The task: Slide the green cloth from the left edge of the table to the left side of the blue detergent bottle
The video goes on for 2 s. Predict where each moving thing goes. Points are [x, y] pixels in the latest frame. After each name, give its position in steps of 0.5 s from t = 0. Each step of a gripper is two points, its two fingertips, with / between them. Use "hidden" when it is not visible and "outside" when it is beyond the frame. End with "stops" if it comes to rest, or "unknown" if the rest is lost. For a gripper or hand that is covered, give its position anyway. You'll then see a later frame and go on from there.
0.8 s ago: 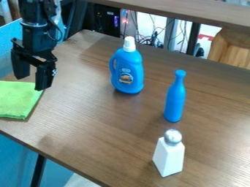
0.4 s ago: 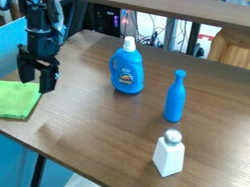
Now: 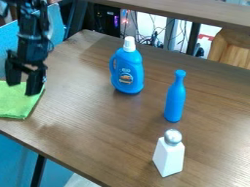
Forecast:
green cloth: [13, 99] [18, 94] [23, 89] [51, 79] [62, 73]
black robot gripper: [13, 84]/[32, 94] [16, 86]/[33, 96] [18, 89]/[34, 98] [46, 81]/[59, 91] [56, 73]/[68, 81]

